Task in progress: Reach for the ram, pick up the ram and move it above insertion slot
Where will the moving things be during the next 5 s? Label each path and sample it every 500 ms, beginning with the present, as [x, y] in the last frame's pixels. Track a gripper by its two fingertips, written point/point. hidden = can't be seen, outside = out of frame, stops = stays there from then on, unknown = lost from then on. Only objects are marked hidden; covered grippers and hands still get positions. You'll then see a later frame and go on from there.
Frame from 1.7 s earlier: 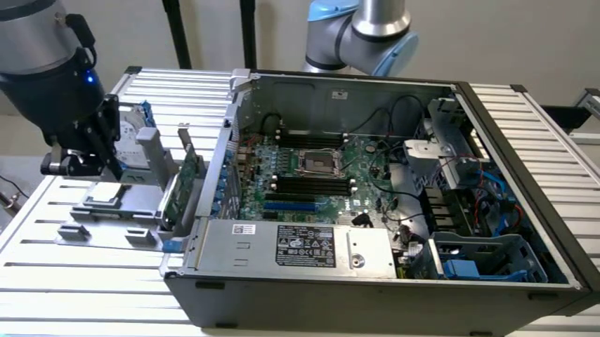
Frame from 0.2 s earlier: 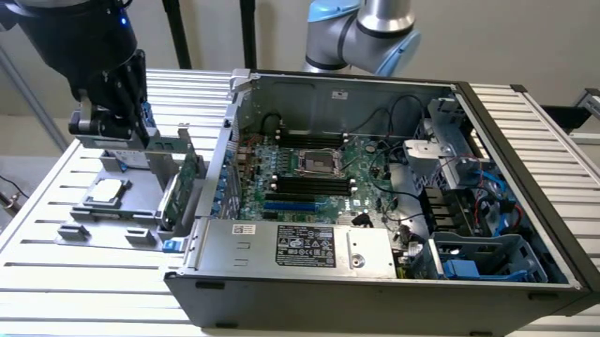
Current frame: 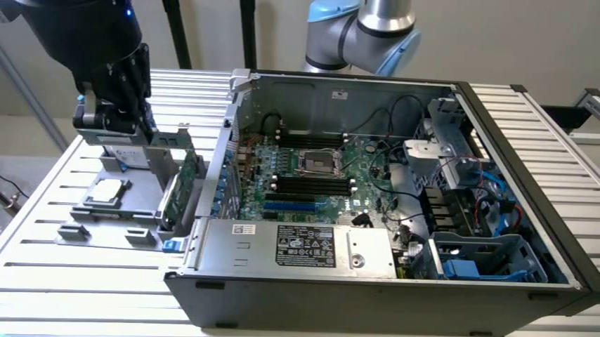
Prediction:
green RAM stick: [136, 139] [149, 134] [165, 133] [185, 133] [203, 134] [220, 134] [237, 132] [253, 130] [268, 127] [280, 124] [291, 122]
gripper: [146, 140]/[145, 142] [158, 133]/[157, 136] [175, 132]/[174, 135] [194, 133]/[194, 135] [214, 133]/[213, 136] [233, 133]/[232, 136] [250, 133]/[250, 135] [264, 131]/[264, 133] [277, 128]/[277, 130] [289, 126]/[289, 128] [299, 123]/[300, 125]

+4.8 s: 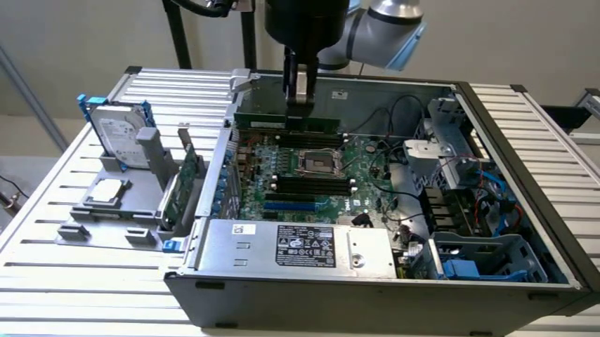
green RAM stick: [288, 123] [296, 120] [304, 118] [312, 115] [318, 113] [322, 111] [323, 110] stops
gripper: [295, 124]/[295, 126] [305, 121]/[305, 123] [313, 118]/[313, 120] [319, 116]/[320, 117] [325, 114]/[326, 116] [330, 112]/[330, 114] [331, 111]/[331, 112] stops

